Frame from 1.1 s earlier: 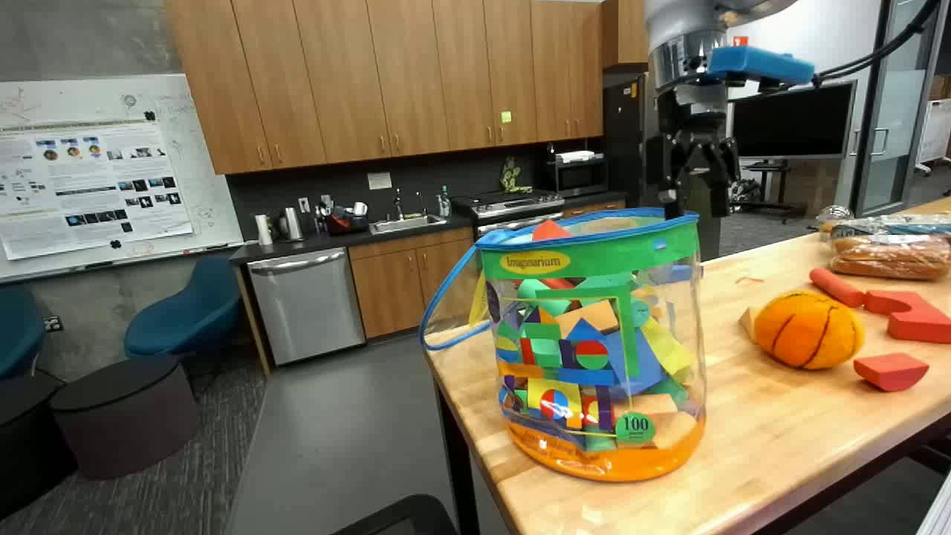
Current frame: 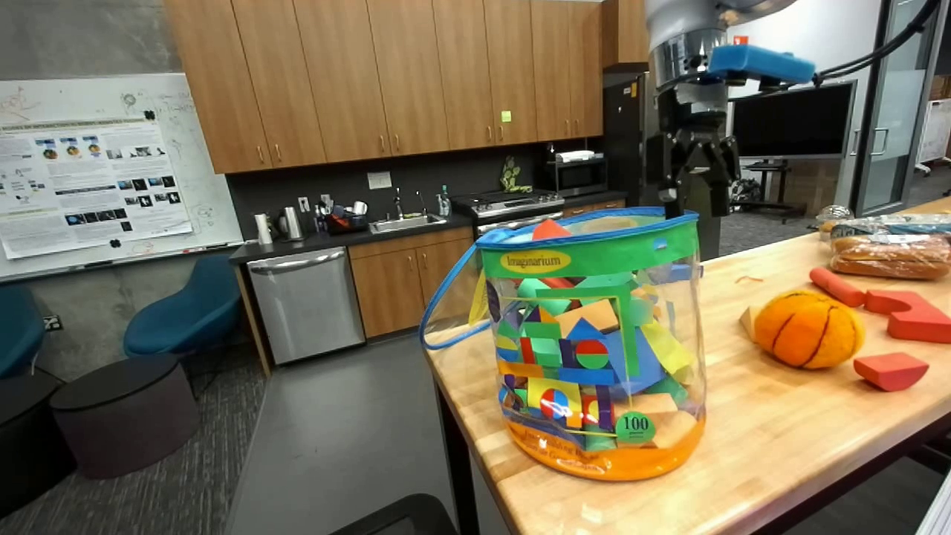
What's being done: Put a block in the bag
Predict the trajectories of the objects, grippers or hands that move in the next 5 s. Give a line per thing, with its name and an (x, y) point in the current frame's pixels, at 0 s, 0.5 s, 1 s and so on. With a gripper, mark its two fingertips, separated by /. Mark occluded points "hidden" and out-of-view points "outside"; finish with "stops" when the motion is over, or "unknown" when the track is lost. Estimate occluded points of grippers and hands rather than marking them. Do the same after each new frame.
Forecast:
gripper: (718, 220)/(676, 224) (710, 204)/(669, 206) (718, 131)/(674, 123) (764, 148)/(719, 134) (804, 196)/(763, 183) (830, 229)/(787, 220) (845, 245)/(798, 238) (832, 244)/(786, 236) (833, 257)/(784, 251) (872, 281)/(819, 278) (880, 282)/(827, 280)

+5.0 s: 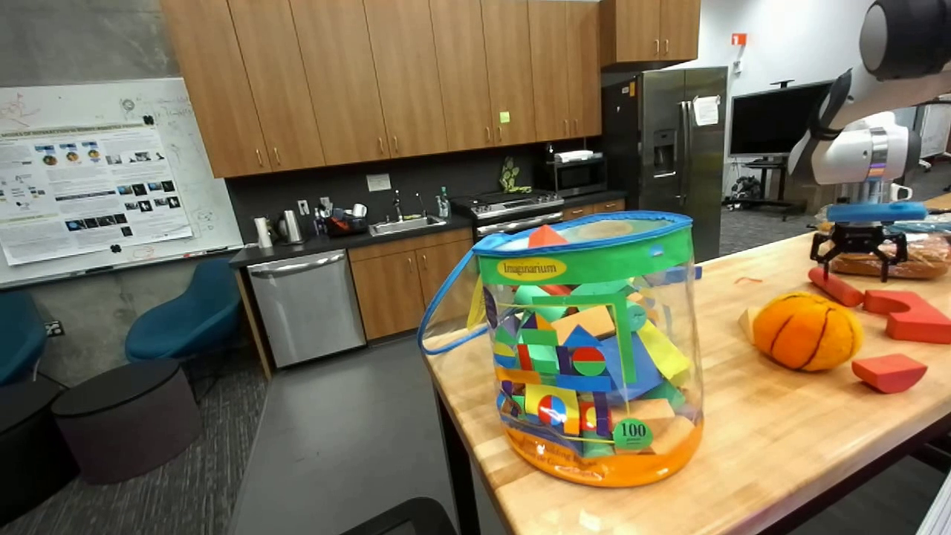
red cylinder block: (837, 287) (837, 287) (838, 287) (840, 287) (828, 276) (818, 235) (793, 174) (754, 118) (702, 91) (652, 92) (606, 107)
gripper: (880, 282)/(827, 280) (841, 280)/(792, 277) (854, 285)/(804, 281) (857, 297)/(814, 293) (838, 292)/(817, 290) (828, 248)/(808, 246) (803, 182)/(784, 180) (762, 126)/(743, 125) (708, 98)/(689, 100) (654, 102)/(636, 107) (615, 112)/(597, 120)

